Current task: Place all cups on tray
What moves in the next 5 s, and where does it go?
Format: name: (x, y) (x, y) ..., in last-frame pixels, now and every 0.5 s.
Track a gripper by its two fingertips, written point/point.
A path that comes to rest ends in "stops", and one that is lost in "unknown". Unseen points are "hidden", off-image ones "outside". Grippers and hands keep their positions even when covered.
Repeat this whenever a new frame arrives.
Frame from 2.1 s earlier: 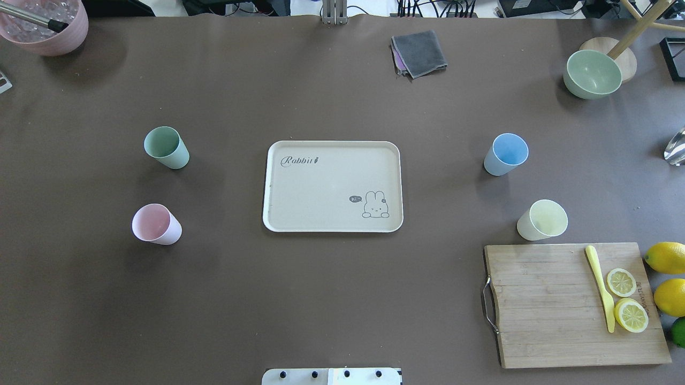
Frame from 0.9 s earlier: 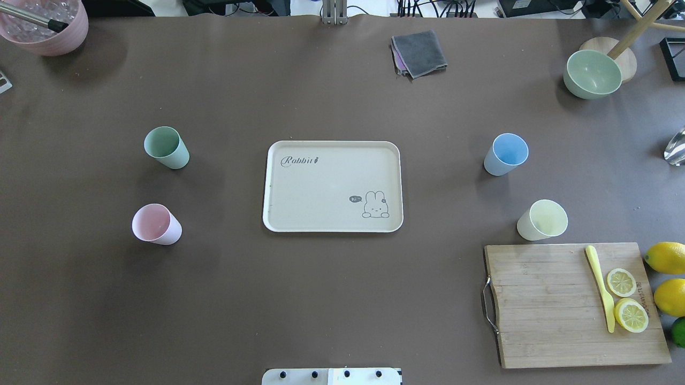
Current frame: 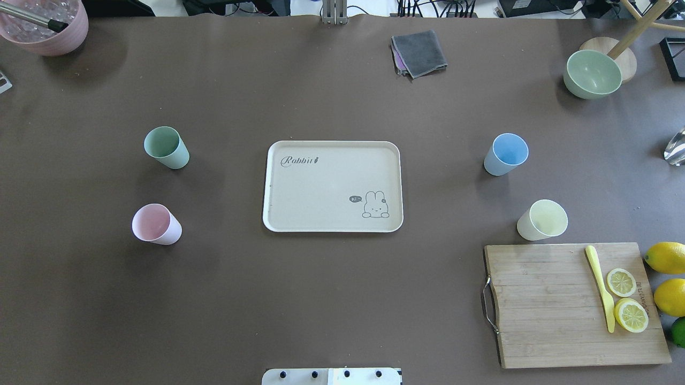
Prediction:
robot's left gripper: outside outside outside outside outside outside outside outside/(28, 136) outside/(41, 139) stops
robot's right gripper: outside outside outside outside outside outside (655, 144)/outside (587, 156)/(628, 157) (553, 187)/(592, 184) (543, 207)/(581, 203) (546, 224)/(577, 219)

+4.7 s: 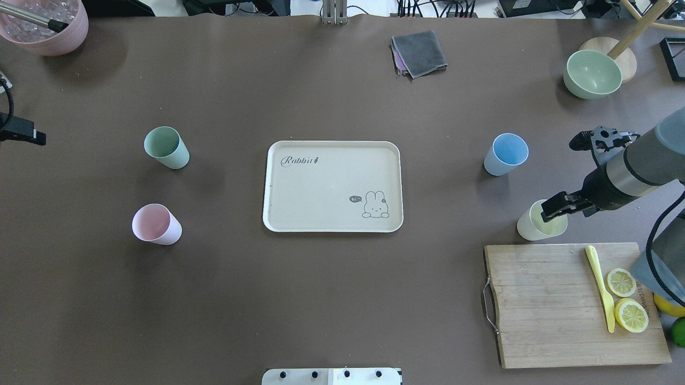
pale yellow cup: (542, 220) (542, 220) (532, 208) (502, 180) (470, 171) (440, 168) (411, 172) (385, 181) (377, 194) stops
pink cup: (157, 225) (157, 225) (157, 225) (157, 225) (157, 225) (157, 225) (158, 219) (165, 204) (194, 172) (223, 162) (261, 170)
robot's left gripper: outside/(42, 140) (4, 147)/(47, 143) (29, 156)/(70, 152) (68, 174)/(109, 171) (105, 200)/(145, 198) (122, 218)/(155, 217) (145, 228)/(147, 227) (147, 206)/(148, 206) (180, 172)/(181, 171) (202, 163)/(203, 162) (251, 180)/(252, 179)
robot's right gripper: (544, 216)/(582, 211) (549, 224)/(568, 221) (547, 212)/(548, 212) (518, 180)/(520, 180) (484, 172)/(486, 172) (453, 169)/(454, 170) (429, 173)/(431, 173) (398, 182)/(400, 182) (392, 196)/(393, 196) (380, 190)/(398, 190) (397, 137)/(437, 142)

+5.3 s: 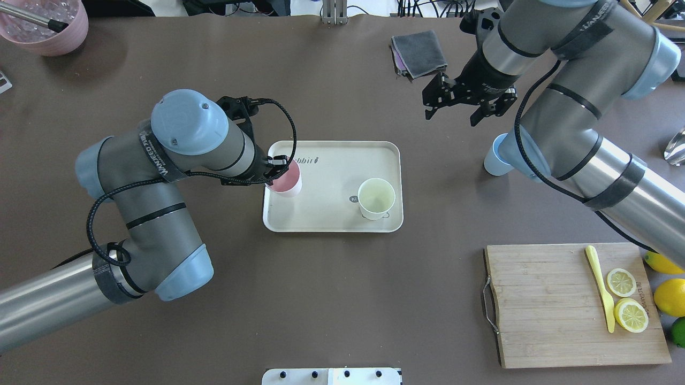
pink cup: (284, 176) (287, 190) (289, 196) stops
blue cup: (505, 154) (505, 154) (505, 154) (505, 154) (505, 154) (493, 149) (458, 133) (414, 125) (398, 129) (388, 139) (379, 146)
green cup: hidden (167, 148) (167, 148) (167, 148) hidden (167, 148) (167, 148) (167, 148) (167, 148) (169, 147) (180, 141)
robot's left gripper: (267, 181)/(268, 181) (273, 192)/(274, 192) (274, 197)/(276, 196) (258, 195)/(289, 190) (242, 183)/(286, 178) (210, 149)/(255, 145) (139, 126)/(183, 131) (119, 125)/(158, 132) (123, 132)/(156, 137) (144, 139)/(161, 141) (165, 137)/(166, 137)
robot's right gripper: (429, 116)/(470, 122) (483, 112)/(524, 115) (503, 132)/(544, 130) (508, 151)/(548, 148) (509, 161)/(531, 158) (504, 155)/(505, 154) (470, 136)/(472, 136) (425, 130)/(426, 130) (412, 131)/(414, 131) (401, 145)/(402, 145) (392, 147)/(393, 147)

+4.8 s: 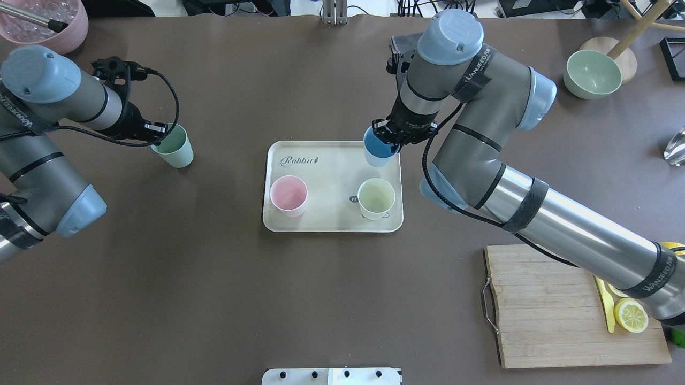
green cup: (172, 145) (194, 134) (220, 126) (249, 138) (276, 151) (280, 152) (283, 152) stops
robot's left gripper: (158, 140)/(159, 140) (179, 127)/(180, 127) (203, 120)/(204, 119) (233, 138)/(234, 138) (261, 148)/(262, 148) (274, 146)/(275, 146) (254, 137)/(284, 134) (173, 110)/(215, 112) (18, 85)/(64, 94) outside outside
robot's right gripper: (395, 148)/(396, 148) (387, 148)/(389, 148) (381, 148)/(385, 148) (380, 114)/(410, 117) (411, 90)/(450, 95) (447, 84)/(486, 88) (490, 67)/(530, 69) (539, 69)/(578, 71) (583, 82)/(624, 84) (650, 97)/outside outside

